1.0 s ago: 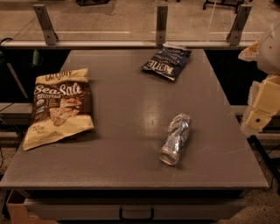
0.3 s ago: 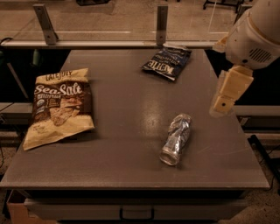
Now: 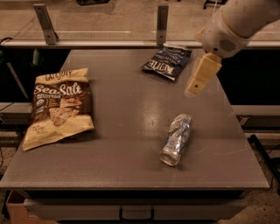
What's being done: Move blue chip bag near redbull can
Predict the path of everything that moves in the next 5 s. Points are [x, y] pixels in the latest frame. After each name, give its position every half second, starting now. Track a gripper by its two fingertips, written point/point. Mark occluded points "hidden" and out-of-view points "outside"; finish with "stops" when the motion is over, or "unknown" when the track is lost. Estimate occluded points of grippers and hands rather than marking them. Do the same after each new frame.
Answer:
blue chip bag: [168, 62] [168, 62] [168, 62] [168, 62] [167, 62] [164, 62] [164, 62] [169, 63] [176, 64] [180, 74] [181, 81]
robot gripper: [189, 95]/[196, 37] [166, 77]/[184, 35] [153, 68]/[175, 37] [153, 73]/[170, 48] [154, 77]/[166, 55] [157, 72]/[162, 62] [158, 70]/[161, 64] [166, 72]/[167, 66] [176, 74]/[177, 68] [181, 83]/[182, 77] [183, 89]/[184, 82]

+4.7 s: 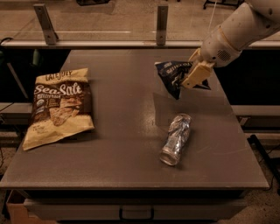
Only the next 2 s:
blue chip bag: [181, 77] [181, 82] [181, 86] [180, 90] [180, 94]
robot gripper: [183, 86]/[183, 80] [184, 91]/[184, 84] [191, 95]/[188, 78] [202, 100]/[195, 66] [212, 105]/[203, 54]

